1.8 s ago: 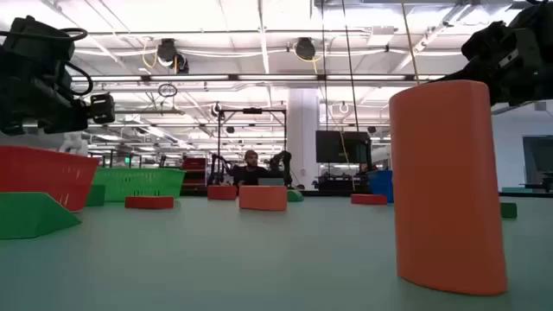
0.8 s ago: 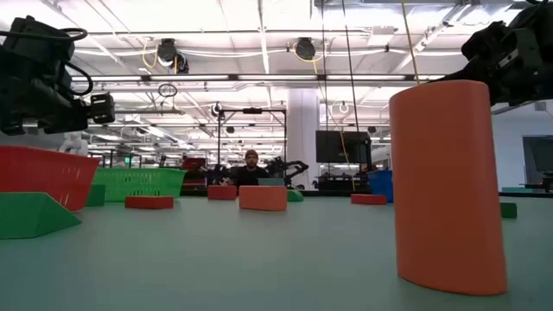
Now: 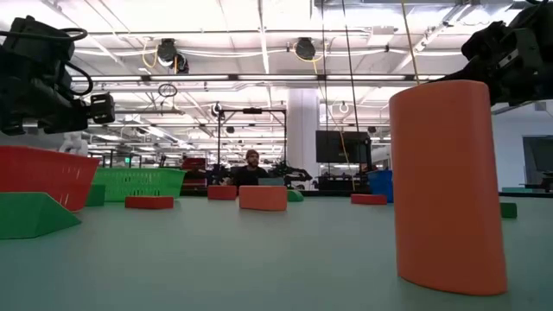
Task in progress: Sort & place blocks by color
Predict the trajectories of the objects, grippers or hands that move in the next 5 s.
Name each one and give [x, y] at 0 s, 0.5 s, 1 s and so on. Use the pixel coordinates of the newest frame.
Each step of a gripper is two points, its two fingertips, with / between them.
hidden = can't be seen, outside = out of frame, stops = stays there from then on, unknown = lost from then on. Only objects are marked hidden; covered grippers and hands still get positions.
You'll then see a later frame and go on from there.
robot's left gripper: [84, 127]/[87, 127] [84, 127]/[87, 127] [84, 127]/[87, 127] [84, 127]/[86, 127] [84, 127]/[87, 127] [84, 127]/[87, 127] [92, 128]/[95, 128] [149, 126]/[150, 126] [150, 126]/[150, 126] [150, 125]/[150, 125] [151, 102]/[151, 101]

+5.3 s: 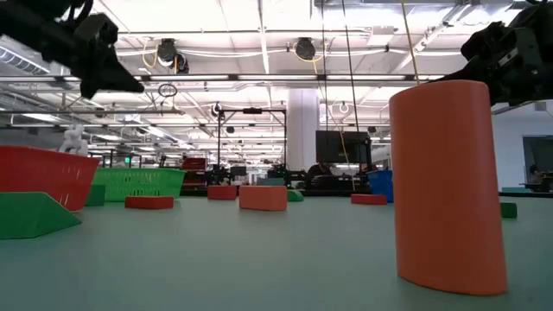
robot's left gripper: [145, 91]/[145, 89] [152, 111]/[155, 103] [126, 147]/[130, 135] [110, 152]/[113, 143] [107, 151]/[106, 142] [125, 144]/[122, 134] [224, 50]/[226, 36] [246, 57]/[249, 45] [228, 88]/[229, 84] [219, 97]/[220, 94] [218, 99]/[218, 95]
robot's right gripper: [421, 94]/[421, 94] [421, 94]/[421, 94] [421, 94]/[421, 94] [421, 94]/[421, 94] [420, 92]/[420, 92] [420, 45]/[420, 45] [394, 68]/[395, 77] [341, 67]/[349, 76] [317, 87]/[326, 93] [377, 129]/[393, 135] [464, 162]/[496, 158]

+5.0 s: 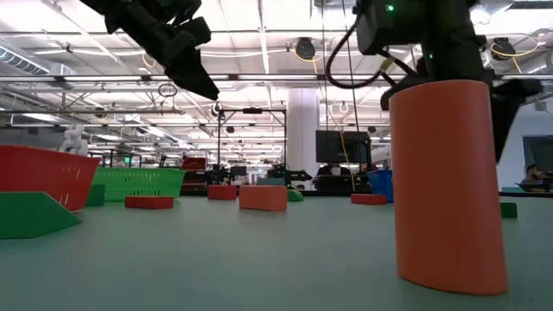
green wedge block: [494, 206] [510, 205] [517, 204] [501, 174] hidden hidden hidden hidden hidden hidden hidden
robot's left gripper: [218, 99]/[219, 94] [219, 97]/[218, 93] [220, 97]/[219, 93] [220, 96]/[220, 92] [227, 88]/[227, 83] [228, 87]/[228, 83] [228, 87]/[228, 83] [228, 87]/[228, 83] [227, 88]/[228, 85] [231, 82]/[233, 77] [221, 92]/[224, 88]
robot's right gripper: [463, 167]/[497, 163] [483, 210]/[520, 206] [495, 213]/[511, 211] [486, 186]/[494, 187] [404, 123]/[409, 124] [410, 137]/[415, 138] [405, 150]/[413, 151] [354, 115]/[362, 122] [304, 109]/[309, 115] [285, 154]/[291, 154] [288, 176]/[293, 174]

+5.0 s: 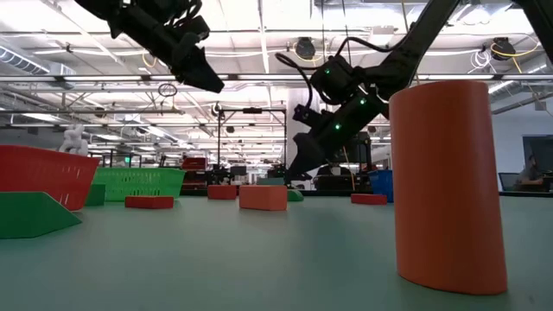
rounded green block: [291, 195] [294, 195] [295, 195] [295, 195] [297, 195] [346, 129] hidden hidden hidden hidden hidden
robot's right gripper: [288, 176]/[293, 174] [289, 190]/[295, 188] [290, 190]/[298, 187] [287, 198]/[300, 194] [291, 194]/[297, 192] [343, 133]/[349, 131] [394, 155]/[403, 154] [388, 152]/[411, 150] [416, 162]/[437, 157] [409, 161]/[430, 159] [406, 168]/[428, 167]

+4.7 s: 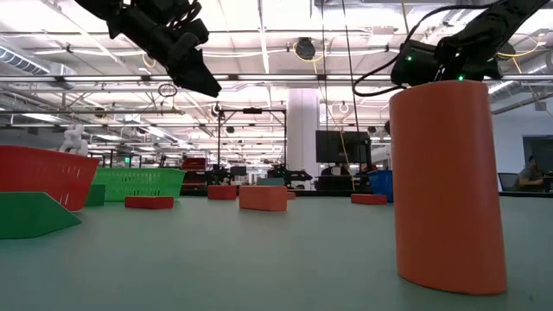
robot's right gripper: [406, 163]/[427, 162] [407, 172]/[429, 171] [407, 173]/[428, 170] [402, 177]/[422, 176] [387, 167]/[405, 169] [383, 166]/[400, 169] [384, 171]/[402, 172] [378, 171]/[396, 173] [375, 166]/[394, 170] [339, 121]/[355, 127] [267, 139]/[281, 138]

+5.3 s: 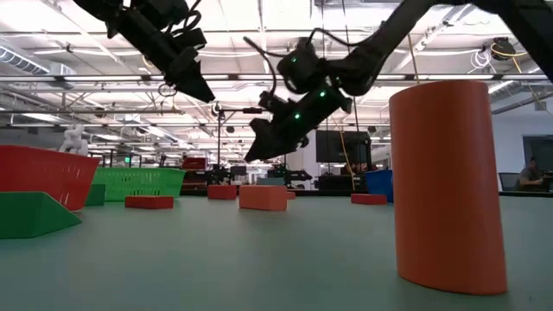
red block: [222, 193] [222, 193] [222, 193] [222, 193] [222, 193] [223, 192] [226, 192] [208, 128] [165, 132] [142, 158] hidden
robot's left gripper: [210, 102]/[214, 101] [209, 101]/[213, 101] [231, 127]/[234, 132] [217, 162]/[213, 163] [226, 170]/[215, 173] [225, 187]/[214, 192] [221, 191]/[215, 193] [202, 131]/[198, 132] [147, 144]/[142, 144] [138, 161]/[128, 162] [159, 149]/[148, 149]
robot's right gripper: [247, 159]/[260, 158] [240, 152]/[253, 152] [301, 105]/[308, 109] [353, 105]/[356, 113] [366, 111]/[367, 119] [367, 111]/[368, 119] [366, 111]/[368, 119] [367, 112]/[368, 120] [370, 119]/[372, 127] [364, 110]/[365, 118] [364, 110]/[365, 119]

